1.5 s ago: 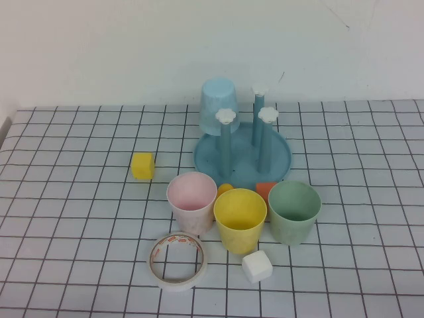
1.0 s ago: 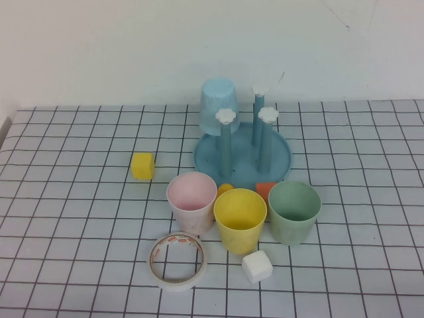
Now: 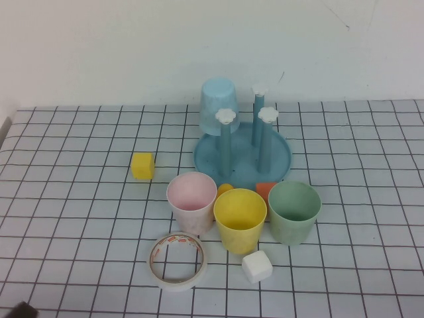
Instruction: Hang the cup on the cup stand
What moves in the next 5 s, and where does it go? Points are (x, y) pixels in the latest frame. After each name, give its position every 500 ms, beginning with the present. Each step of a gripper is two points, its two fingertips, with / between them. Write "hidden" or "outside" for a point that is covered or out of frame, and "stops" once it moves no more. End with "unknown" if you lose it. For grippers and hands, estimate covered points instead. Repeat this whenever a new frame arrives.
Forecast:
pink cup: (192, 203) (192, 203) (192, 203) (192, 203) (192, 203) (192, 203) (187, 176) (155, 134) (175, 79) (176, 62) (169, 56)
robot's left gripper: (19, 315)/(19, 315) (13, 281)/(13, 281) (61, 238)/(61, 238) (130, 176)/(132, 178) (156, 169)/(184, 185) (174, 185)/(190, 192) (177, 170)/(178, 170) (140, 120)/(141, 121) (125, 44)/(126, 45) (148, 33)/(149, 34) (134, 26)/(135, 26)
robot's right gripper: outside outside outside outside outside outside outside outside outside (380, 144)/(374, 164) (230, 41)/(247, 71)

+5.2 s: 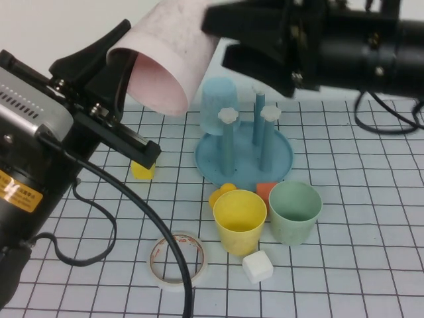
pink cup: (166, 53) (158, 52) (150, 52) (138, 56) (126, 67) (129, 67) (120, 70) (109, 63) (104, 60) (81, 48) (86, 50)
robot's left gripper: (130, 25)/(132, 26) (129, 29)/(131, 30) (132, 32)/(135, 34) (122, 27)/(140, 35) (125, 40)/(166, 60) (130, 39)/(136, 41) (125, 37)/(130, 39) (117, 32)/(122, 33) (103, 25)/(108, 27) (76, 15)/(81, 15) (70, 5)/(75, 6)
robot's right gripper: (202, 17)/(220, 51) (173, 5)/(194, 41) outside/(171, 34) (141, 4)/(160, 38) (141, 8)/(159, 34) (139, 14)/(157, 42) (125, 15)/(148, 46) (106, 13)/(134, 46) (103, 9)/(132, 43) outside/(155, 31) outside/(165, 32)

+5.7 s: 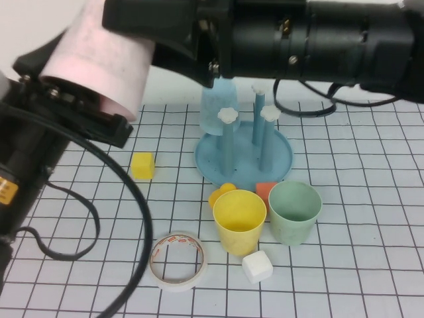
pink cup: (101, 58) (106, 60) (116, 57) (164, 30) (256, 5) (272, 40) (263, 64) (263, 77) (264, 109) (265, 107) (266, 105)
robot's left gripper: (95, 22)/(99, 23) (101, 27)/(105, 28) (89, 29)/(130, 41) (72, 34)/(120, 51) (66, 150)/(70, 151) (62, 201)/(62, 201) (60, 201)/(61, 201) (59, 204)/(60, 204) (55, 209)/(55, 209) (49, 244)/(49, 244) outside
robot's right gripper: (101, 13)/(130, 46) (102, 19)/(129, 50) (105, 20)/(132, 48) outside/(183, 3) outside (258, 32)/(290, 13) (247, 53)/(277, 35) (245, 67)/(273, 50) (254, 65)/(290, 53) outside outside

